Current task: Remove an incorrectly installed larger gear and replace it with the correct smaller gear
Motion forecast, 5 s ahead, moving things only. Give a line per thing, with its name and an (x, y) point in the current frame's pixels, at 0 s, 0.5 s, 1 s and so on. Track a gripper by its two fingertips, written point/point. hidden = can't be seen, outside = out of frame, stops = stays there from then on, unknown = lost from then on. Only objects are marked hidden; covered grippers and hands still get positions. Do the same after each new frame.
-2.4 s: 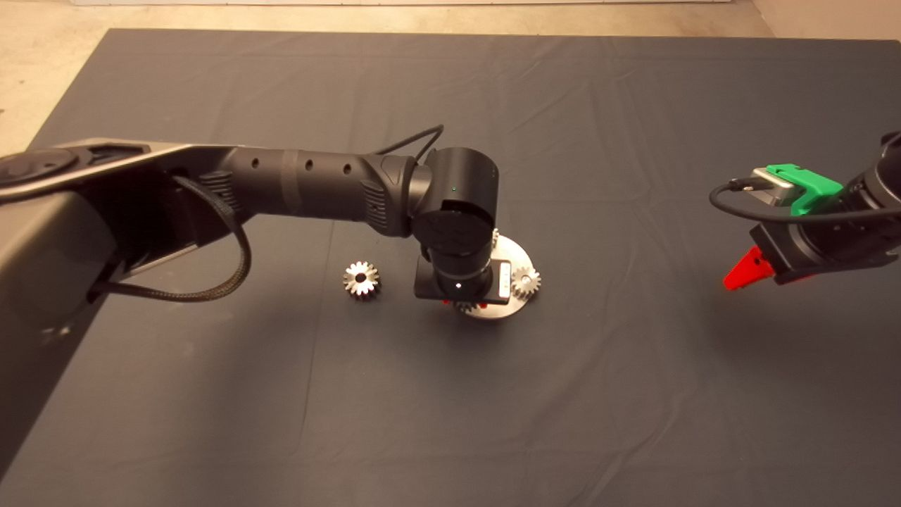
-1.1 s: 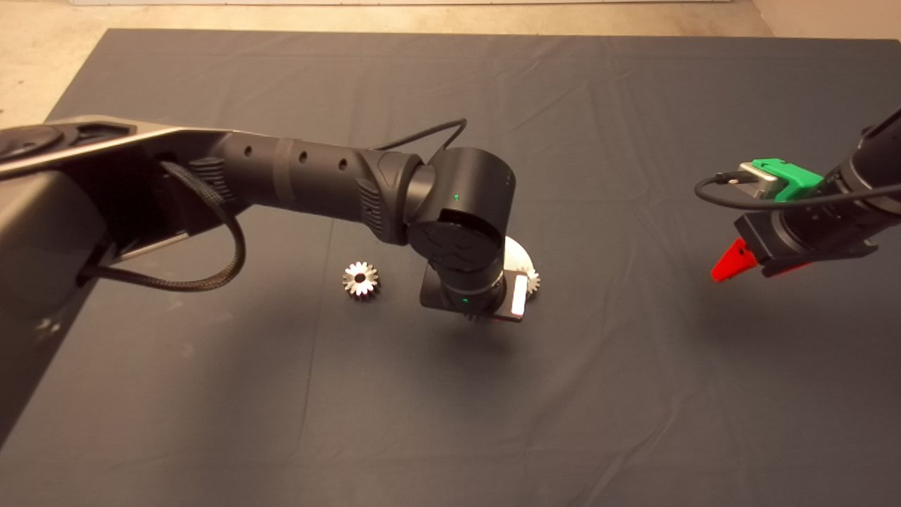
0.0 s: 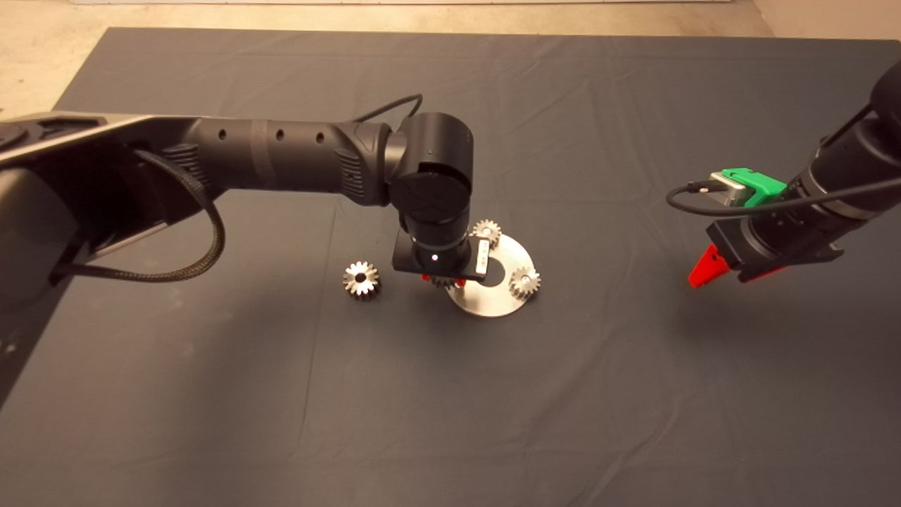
small silver gear: (445, 280) (453, 282) (462, 284) (462, 287) (462, 291) (462, 295) (460, 293) (460, 292) (458, 284) (455, 279) (457, 286)
robot's left gripper: (442, 279)/(455, 281) (456, 282)/(470, 284) (459, 285)/(473, 286) (459, 286)/(473, 288) (459, 294)/(473, 295) (459, 297)/(473, 299) (457, 294)/(472, 295) (457, 294)/(471, 295) (455, 283)/(468, 284) (453, 279)/(466, 280) (456, 290)/(469, 290)

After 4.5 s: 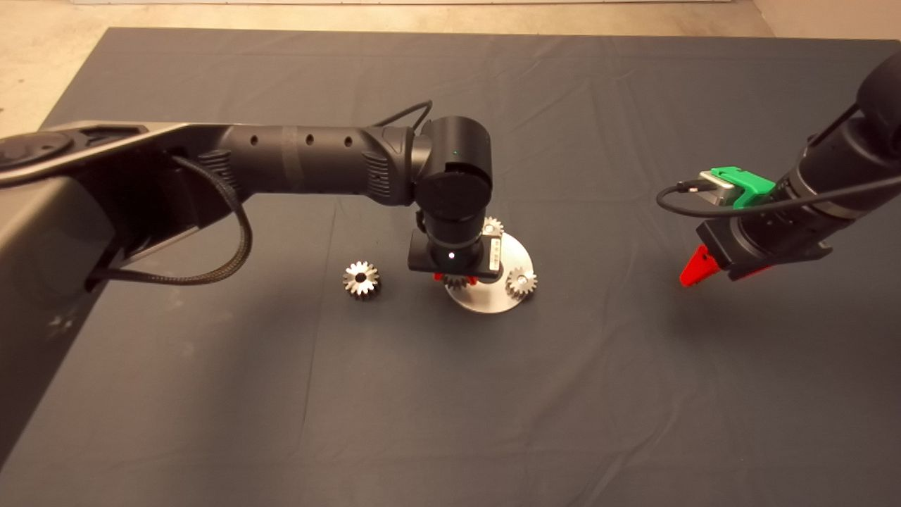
small silver gear: (455, 279) (457, 287) (458, 288) (458, 289) (458, 290) (459, 296) stops
small silver gear: (489, 230) (485, 235) (484, 236) (484, 237) (484, 237) (481, 239) hidden hidden hidden (476, 245) (476, 245)
robot's left gripper: (453, 279)/(466, 280) (456, 291)/(470, 292) (456, 294)/(470, 295) (456, 297)/(470, 298) (455, 298)/(471, 299) (456, 313)/(477, 315) (456, 315)/(479, 319) (454, 320)/(483, 325) (444, 282)/(483, 290) (372, 234)/(415, 239) (298, 292)/(345, 300)
robot's right gripper: (691, 285)/(733, 280) (691, 285)/(732, 280) (690, 284)/(731, 281) (689, 284)/(731, 281) (685, 288)/(727, 284) (679, 291)/(720, 287) (678, 292)/(720, 288) (678, 293)/(720, 290) (676, 297)/(718, 294) (645, 310)/(686, 303) (619, 321)/(664, 311)

